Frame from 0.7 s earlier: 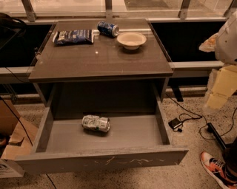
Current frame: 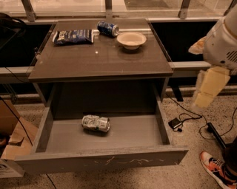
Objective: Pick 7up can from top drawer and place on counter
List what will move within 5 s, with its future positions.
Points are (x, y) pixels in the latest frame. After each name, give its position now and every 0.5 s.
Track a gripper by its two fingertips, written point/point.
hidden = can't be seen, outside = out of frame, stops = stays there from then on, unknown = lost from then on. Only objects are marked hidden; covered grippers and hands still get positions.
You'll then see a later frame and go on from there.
robot gripper with yellow fingers: (196, 109)/(190, 51) (174, 108)/(174, 56) (153, 107)/(156, 62) (152, 107)/(157, 63) (141, 110)/(145, 69) (127, 115)/(131, 78) (119, 121)/(123, 87) (108, 129)/(112, 95) (101, 134)/(106, 102) (96, 138)/(101, 108) (93, 134)/(98, 113)

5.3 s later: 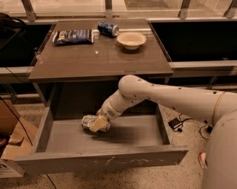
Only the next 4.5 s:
silver-green 7up can: (96, 123) (100, 116) (106, 103) (110, 81) (113, 55) (112, 49) (115, 54) (120, 60) (124, 65) (125, 63)
robot gripper with yellow fingers: (92, 130)/(96, 116) (96, 120)/(99, 108) (102, 102)/(102, 93) (105, 80)/(105, 70) (106, 56)/(107, 44) (106, 49)/(106, 39) (105, 48)/(106, 42) (105, 47)/(105, 44) (105, 48)/(106, 45) (106, 60)/(110, 33)

